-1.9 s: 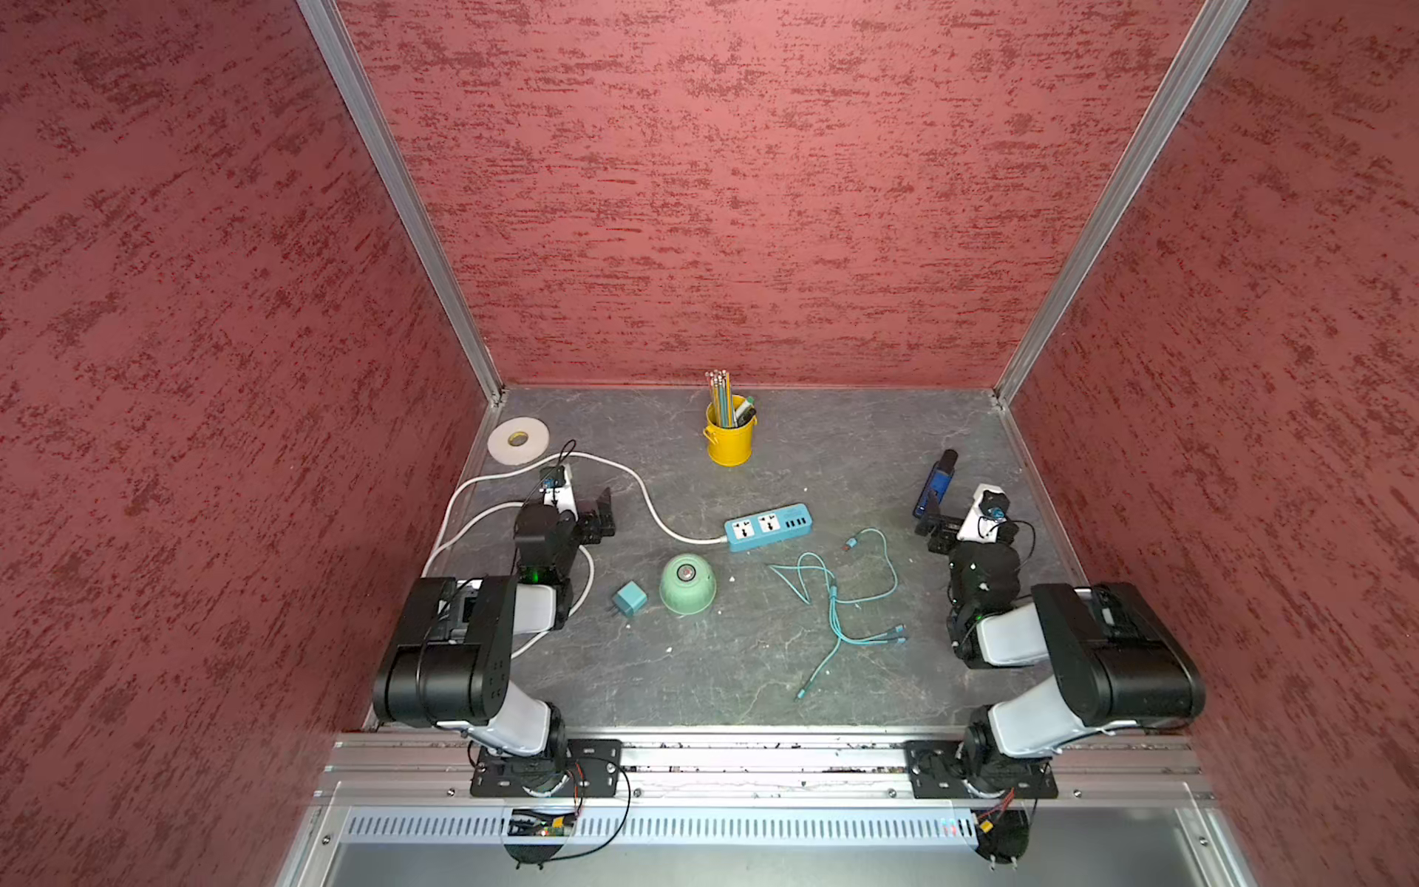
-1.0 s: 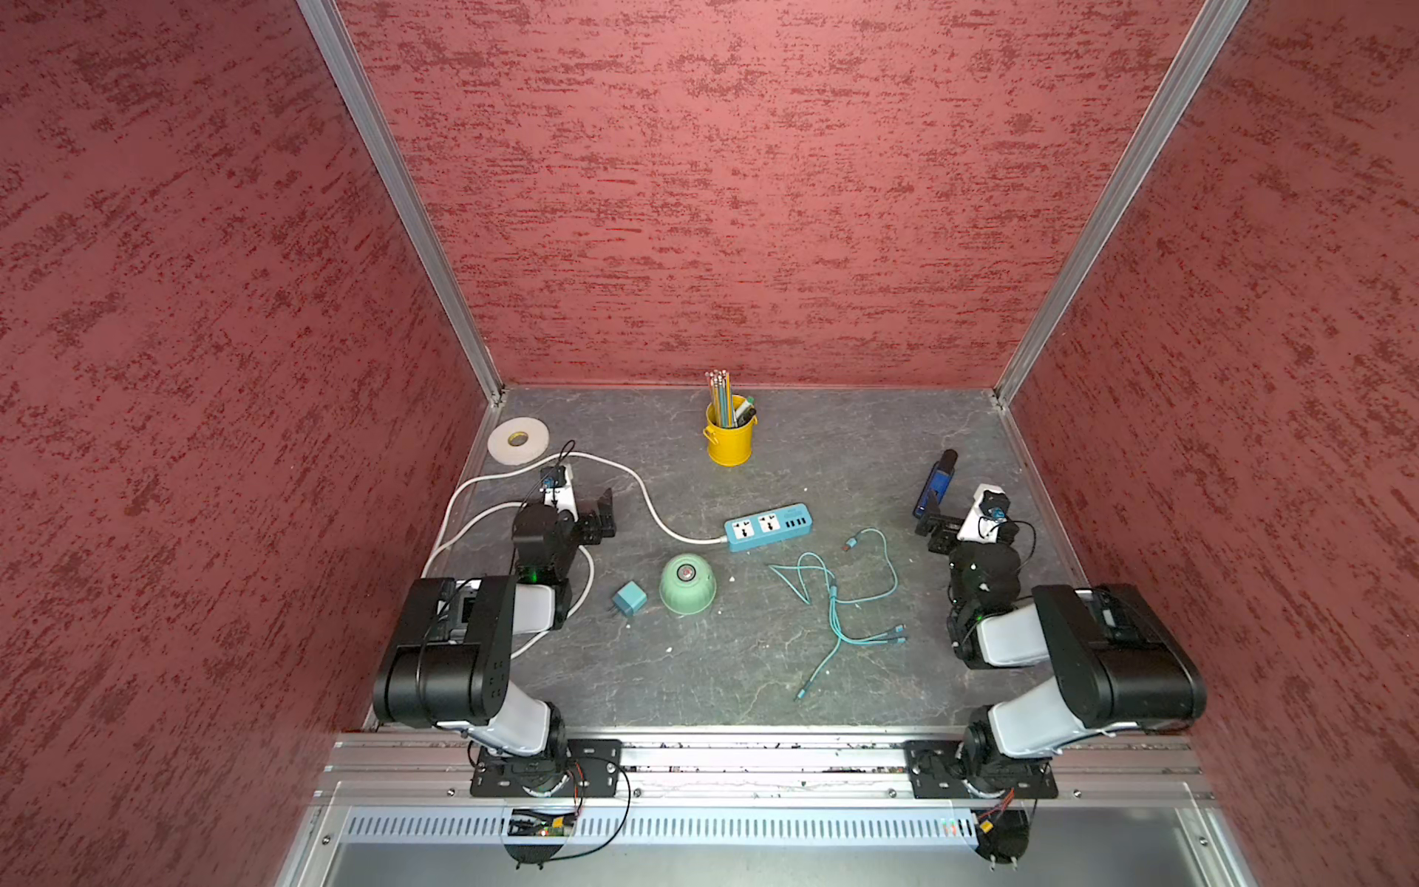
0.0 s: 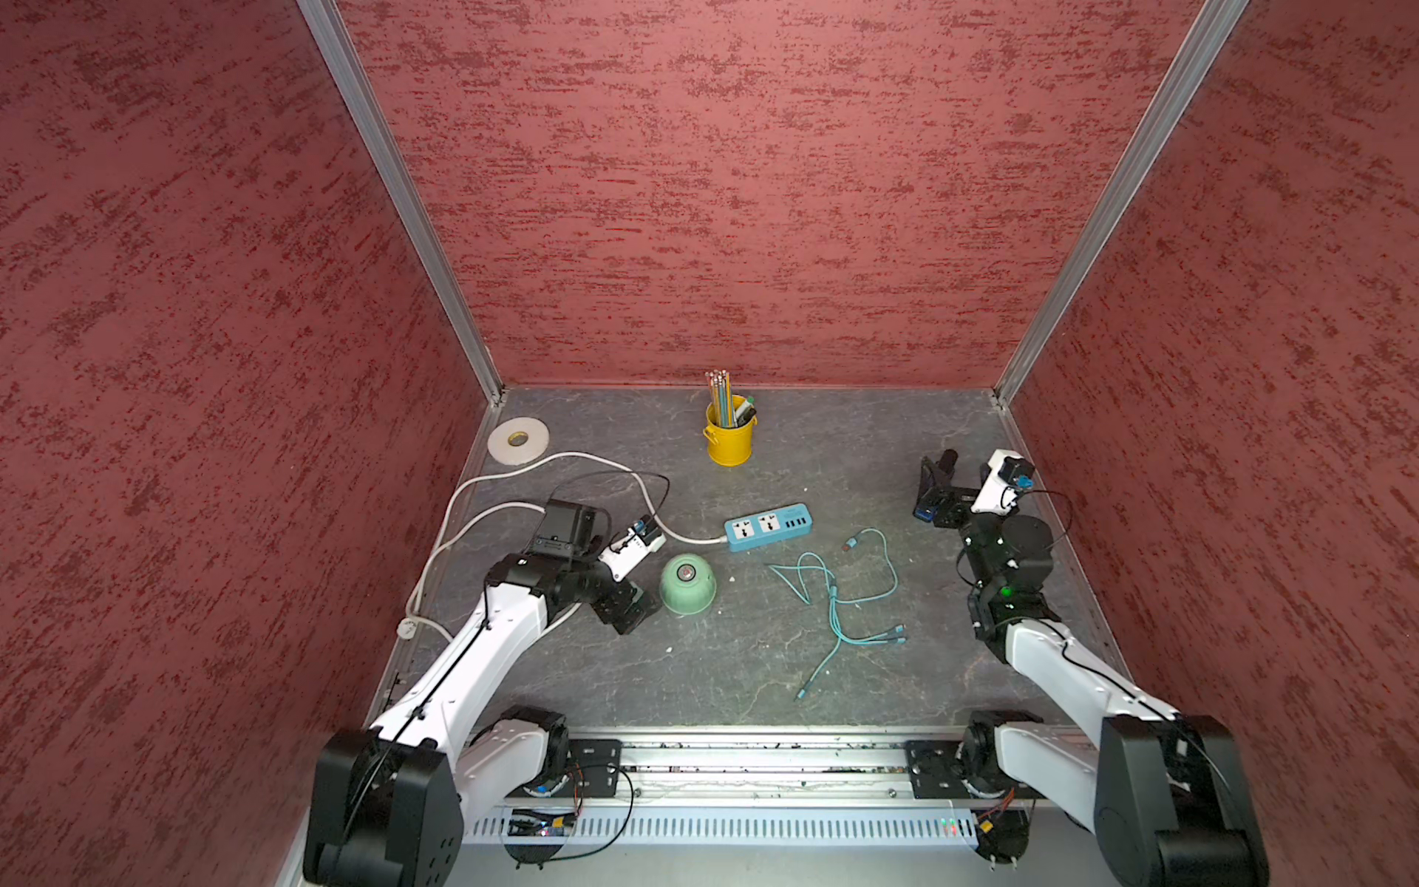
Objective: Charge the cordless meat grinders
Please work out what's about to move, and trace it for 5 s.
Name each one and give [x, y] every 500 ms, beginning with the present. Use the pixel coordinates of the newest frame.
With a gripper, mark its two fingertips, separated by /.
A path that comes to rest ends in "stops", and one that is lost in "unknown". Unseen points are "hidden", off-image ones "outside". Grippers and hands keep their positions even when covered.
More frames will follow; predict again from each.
teal USB charger cube: [630, 599] [630, 599] [630, 599] [630, 599] [632, 532] [703, 496] [735, 478] [741, 474] [745, 470] [838, 452] [895, 447]
robot's left gripper: [627, 564]/[659, 606] [613, 577]/[644, 615] [615, 587]/[636, 612] [618, 592]/[631, 609] [618, 527]/[635, 545] [697, 475]/[710, 498] [730, 465]/[742, 490] [729, 459]/[741, 483] [721, 443]/[746, 490] [725, 445]/[748, 498] [790, 481]/[801, 526]
robot's right gripper: [928, 459]/[981, 466] [930, 457]/[984, 464] [931, 457]/[984, 464] [930, 459]/[983, 466] [890, 428]/[925, 439] [796, 423]/[820, 421] [742, 451]/[759, 450] [730, 463]/[742, 462] [733, 464]/[739, 464] [852, 443]/[862, 446] [913, 433]/[925, 436]

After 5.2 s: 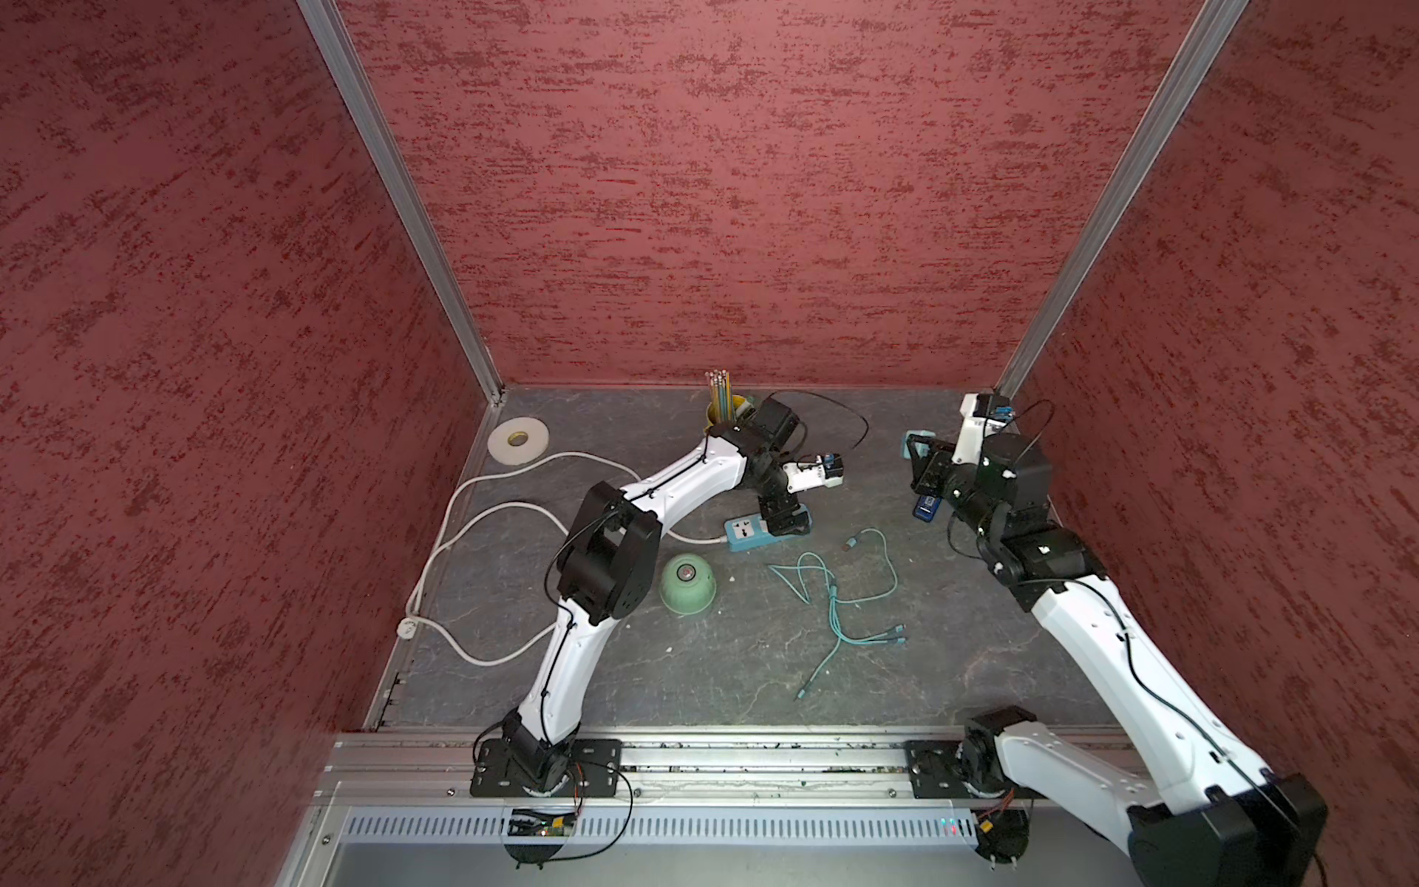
teal USB charger cube: [918, 446] [920, 450] [920, 450] [920, 450] [886, 459] [829, 474] [772, 489] [758, 502] [759, 507] stops
robot's left gripper: [796, 488]/[806, 531] [790, 502]/[795, 536] [781, 513]/[780, 539] [776, 509]/[768, 546] [761, 441]/[780, 493] [643, 437]/[693, 444] [617, 447]/[668, 450] stops
robot's right gripper: [915, 440]/[927, 443] [918, 444]/[930, 447] [917, 445]/[930, 448] [916, 446]/[929, 448] [891, 426]/[904, 424] [809, 466]/[815, 456] [763, 493]/[763, 483] [757, 509]/[756, 498] [757, 510]/[756, 500] [760, 518]/[759, 508] [764, 528]/[764, 499]

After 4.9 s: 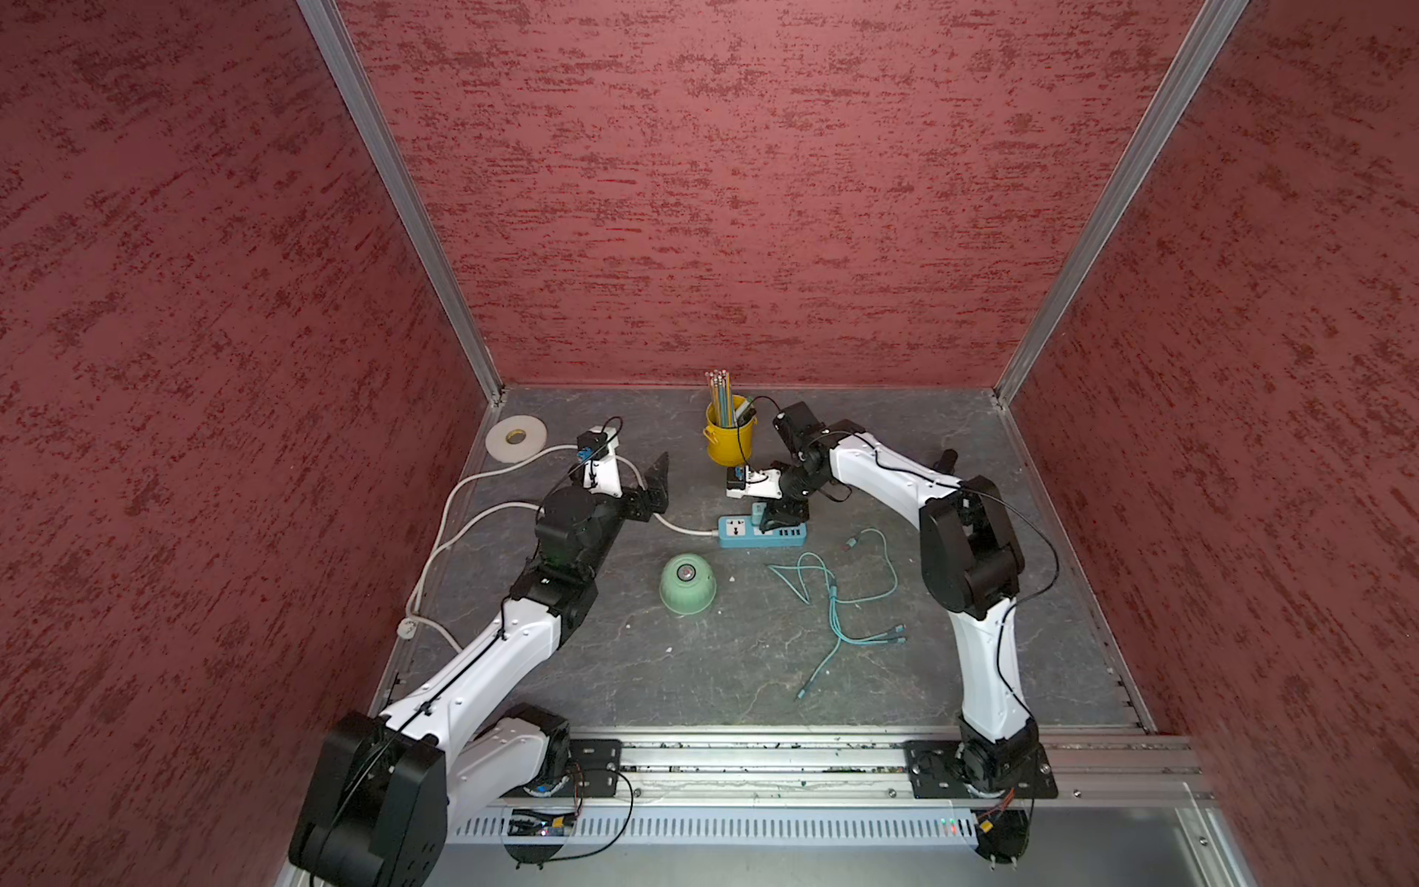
teal multi-head charging cable: [840, 601] [840, 601] [840, 601] [840, 601] [840, 601] [844, 589] [849, 553] [840, 546] stops
robot's left gripper: [613, 449]/[665, 455] [611, 443]/[664, 450] [628, 434]/[677, 445] [641, 440]/[689, 452] [646, 438]/[694, 450] [695, 437]/[738, 460] [776, 452]/[808, 493] [809, 450]/[836, 486] [808, 429]/[830, 453] [811, 435]/[834, 461] [818, 443]/[827, 454]
robot's right gripper: [764, 526]/[764, 502] [768, 485]/[780, 447] [842, 517]/[880, 520] [879, 559]/[906, 573] [888, 575]/[898, 581] [894, 550]/[895, 551] [882, 483]/[884, 484] [871, 470]/[872, 471] stops

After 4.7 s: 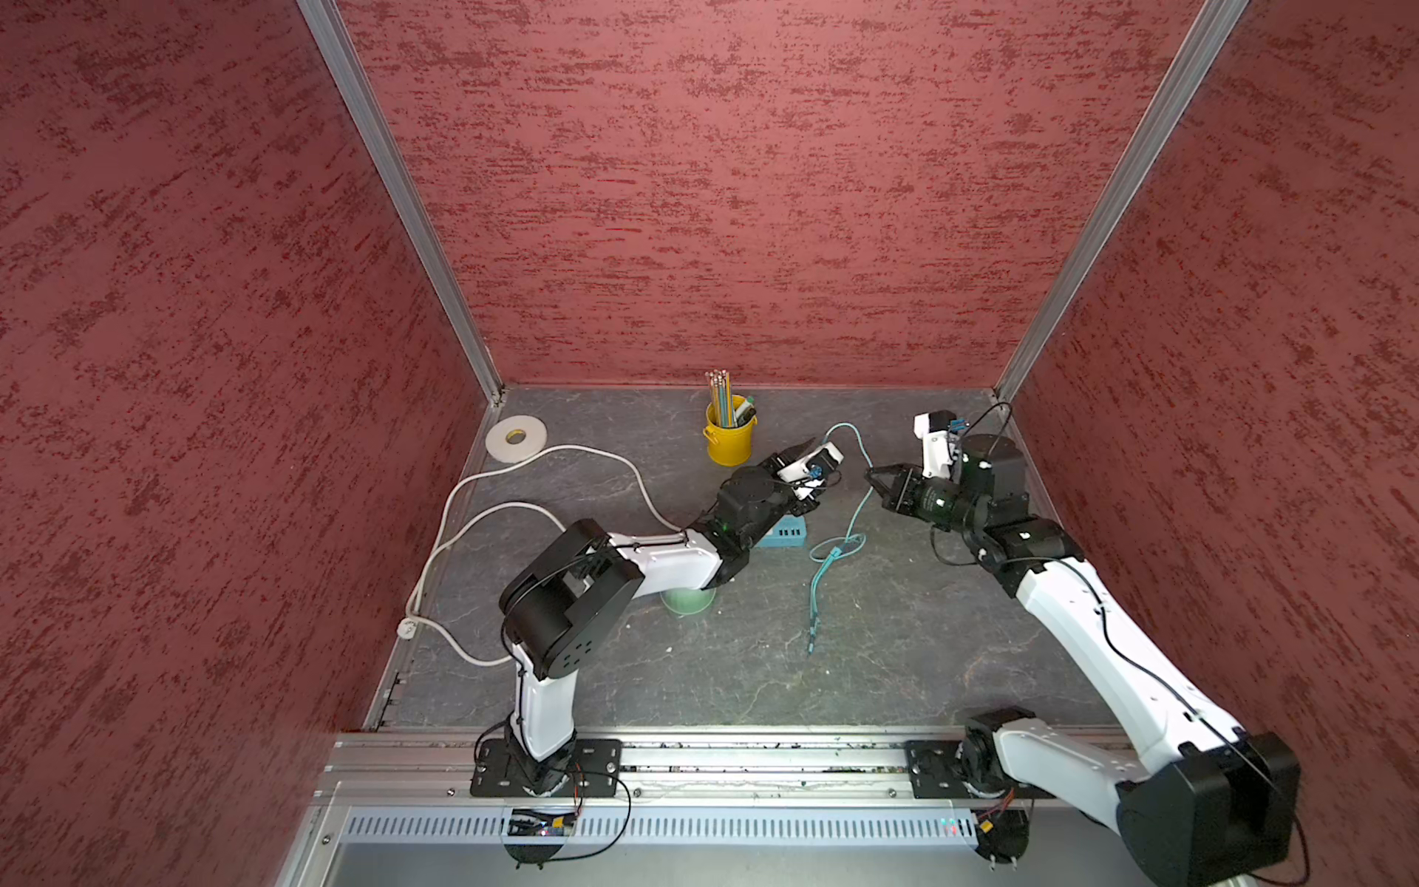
robot's left gripper: [814, 440]/[830, 458] [819, 447]/[821, 449] [799, 430]/[801, 433] [797, 445]/[799, 448] [802, 454]/[803, 457] [804, 458]/[805, 461] [788, 446]/[793, 465] [780, 456]/[783, 471] stops
robot's right gripper: [868, 473]/[869, 473] [868, 475]/[869, 476] [849, 457]/[886, 451] [823, 452]/[833, 424] [812, 459]/[813, 443] [808, 450]/[808, 449] [808, 445]/[808, 443] [801, 450]/[802, 449] stops

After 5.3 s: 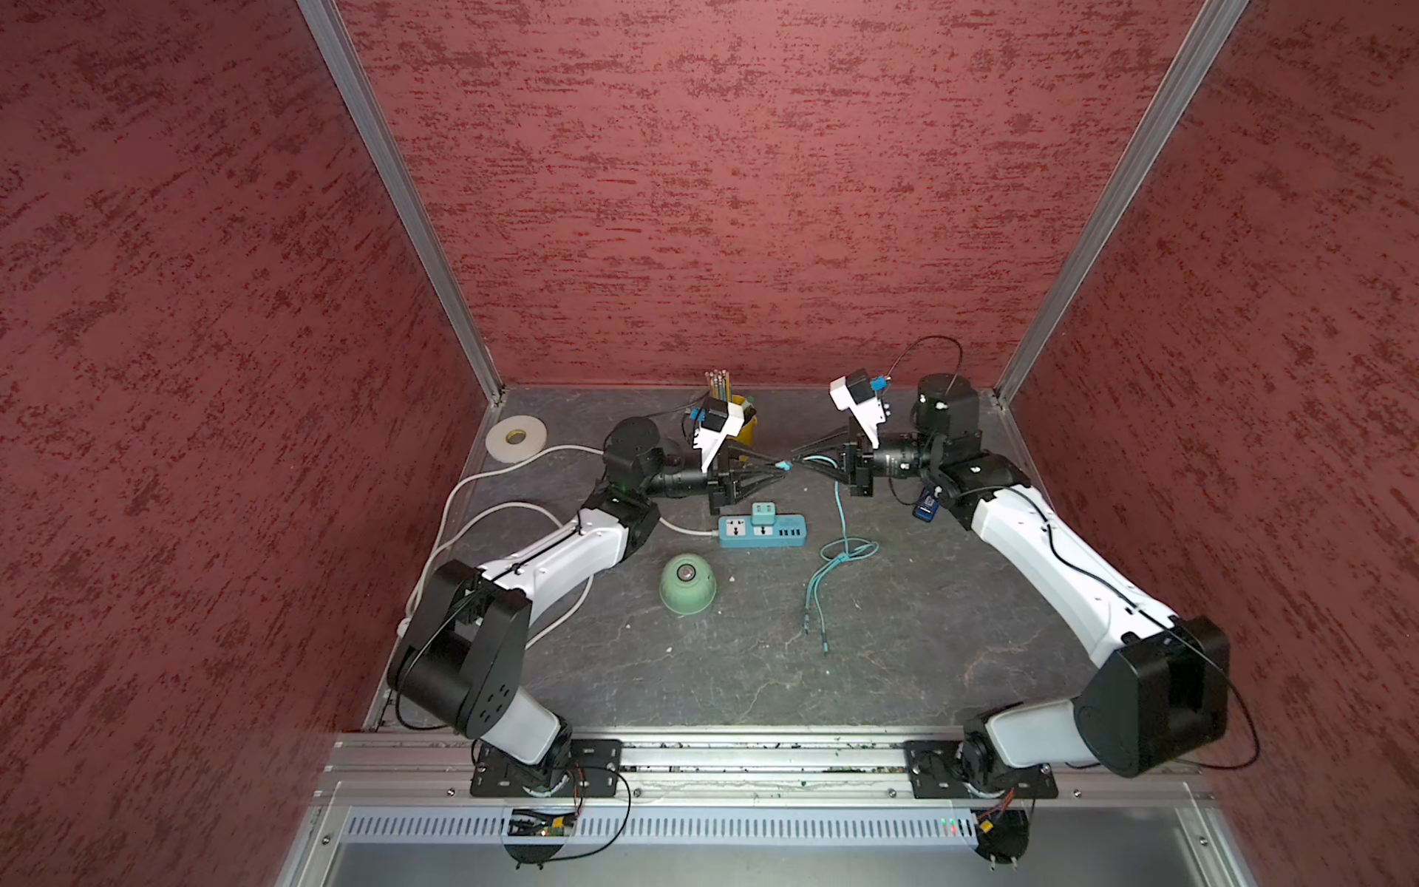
robot's left gripper: [781, 462]/[783, 472] [784, 465]/[785, 468] [806, 452]/[808, 456] [819, 449]/[821, 453] [818, 448]/[819, 451] [819, 450]/[821, 453] [754, 443]/[795, 489] [630, 434]/[684, 433] [606, 471]/[655, 453] stops
robot's right gripper: [794, 455]/[794, 454] [791, 455]/[798, 439] [847, 403]/[865, 416] [839, 424]/[848, 446] [831, 433]/[835, 447] [828, 443]/[829, 445] [834, 436]/[835, 436] [791, 456]/[792, 456] [773, 482]/[775, 482] stops

